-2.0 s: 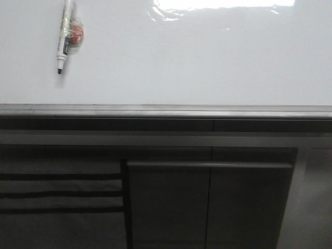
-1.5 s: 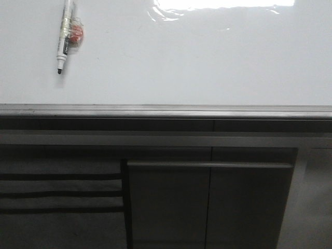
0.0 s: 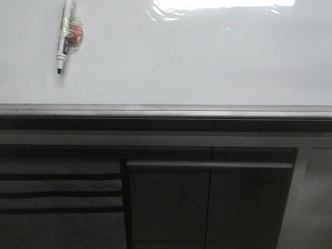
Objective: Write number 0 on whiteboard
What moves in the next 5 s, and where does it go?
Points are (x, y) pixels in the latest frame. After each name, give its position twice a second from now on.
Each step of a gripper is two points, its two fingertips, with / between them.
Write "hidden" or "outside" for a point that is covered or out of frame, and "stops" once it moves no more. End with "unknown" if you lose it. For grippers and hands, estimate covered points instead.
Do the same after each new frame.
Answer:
white marker with taped red magnet: (67, 32) (67, 32) (67, 32) (69, 32) (78, 31) (100, 40) (159, 76) (163, 75) (166, 73) (168, 72) hidden
robot's left gripper: outside outside (4, 28)/(29, 26) (61, 51)/(83, 52) (70, 56)/(75, 57) (68, 62)/(70, 67) (112, 110)/(111, 117) (123, 105)/(123, 111) (125, 104)/(125, 110) (122, 80)/(123, 95) outside
robot's right gripper: outside outside outside outside outside outside (247, 37)/(244, 25) (180, 63)/(184, 48) (165, 56)/(169, 47) (166, 48)/(168, 42) outside

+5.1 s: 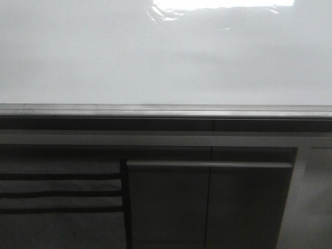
white marker with taped red magnet: hidden hidden hidden (188, 25) (201, 19) (214, 8) (201, 10) (148, 10) (94, 10) (69, 19) (67, 40)
robot's left gripper: outside outside outside outside outside (134, 34)/(145, 55) (168, 46)/(180, 61) (172, 47)/(176, 52) (78, 25)/(83, 26) (61, 51)/(67, 51) (58, 62)/(78, 65)
robot's right gripper: outside outside (183, 53)/(189, 54) (188, 11)/(193, 13) (207, 13)/(211, 14) outside outside outside outside outside outside

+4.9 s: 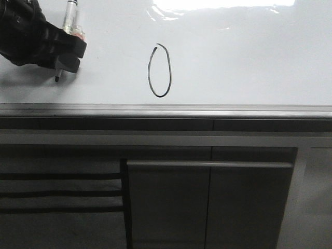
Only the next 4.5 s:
robot's left gripper: (60, 61)/(75, 63) (21, 26)/(41, 34) outside outside outside stops

